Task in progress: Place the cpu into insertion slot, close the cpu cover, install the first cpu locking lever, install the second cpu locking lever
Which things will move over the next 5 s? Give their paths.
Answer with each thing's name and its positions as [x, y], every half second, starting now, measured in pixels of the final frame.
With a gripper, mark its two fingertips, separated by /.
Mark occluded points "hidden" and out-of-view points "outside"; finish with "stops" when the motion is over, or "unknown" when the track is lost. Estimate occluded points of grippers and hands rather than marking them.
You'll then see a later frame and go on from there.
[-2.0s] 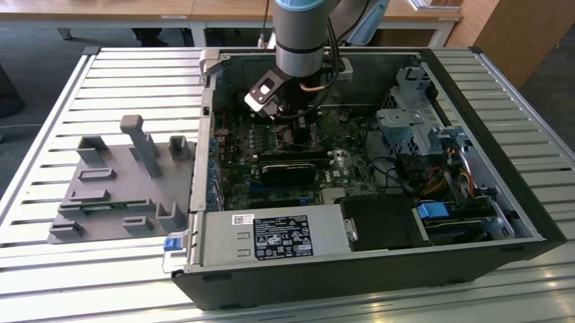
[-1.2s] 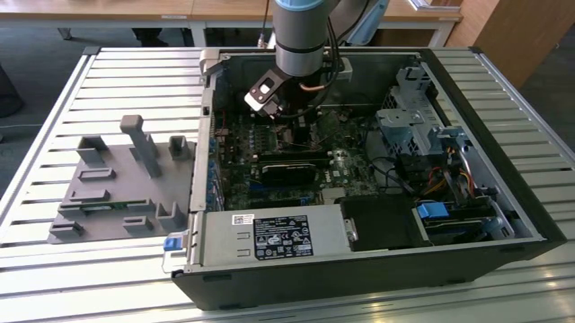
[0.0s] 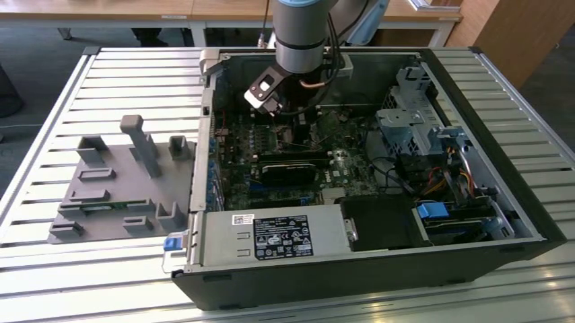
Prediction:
gripper: [296, 150]/[292, 131] [296, 148]/[293, 130] [295, 146]/[293, 134] [295, 142]/[294, 139] [294, 140]/[294, 140] stops

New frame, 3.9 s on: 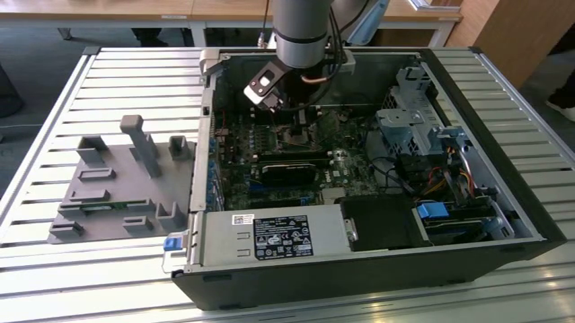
gripper: [295, 139]/[295, 139] [295, 139]/[295, 138] [295, 138]/[295, 137] [295, 136]/[295, 136] [295, 134]/[295, 134] [296, 131]/[296, 131] [296, 126]/[296, 126] [296, 123]/[296, 123] [299, 123]/[299, 123] [301, 123]/[301, 123] [307, 123]/[307, 123]

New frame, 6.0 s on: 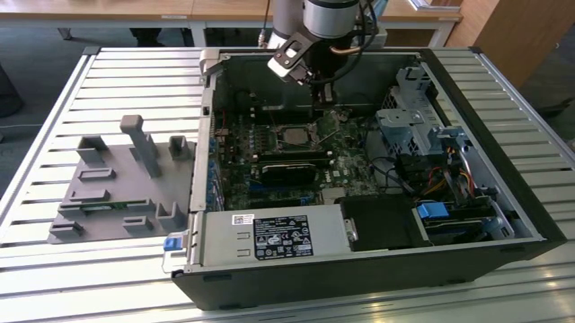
gripper: [314, 122]/[314, 122] [320, 121]/[320, 121] [324, 120]/[324, 120] [326, 120]/[326, 120] [330, 120]/[330, 120] [333, 120]/[333, 119] [336, 119]/[336, 119] [339, 119]/[339, 119] stops

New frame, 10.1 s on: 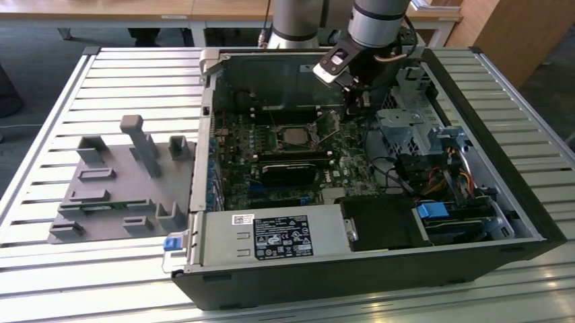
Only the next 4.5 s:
metal CPU socket cover: [327, 126] [326, 125] [324, 125] [323, 124] [322, 124] [321, 124] [320, 123] [319, 123] stops
gripper: [345, 125]/[345, 125] [342, 125]/[342, 125] [338, 126]/[338, 126] [335, 126]/[335, 126] [332, 127]/[332, 126] [330, 127]/[330, 127] [330, 127]/[330, 127] [328, 127]/[328, 127] [325, 127]/[325, 127] [321, 128]/[321, 127]

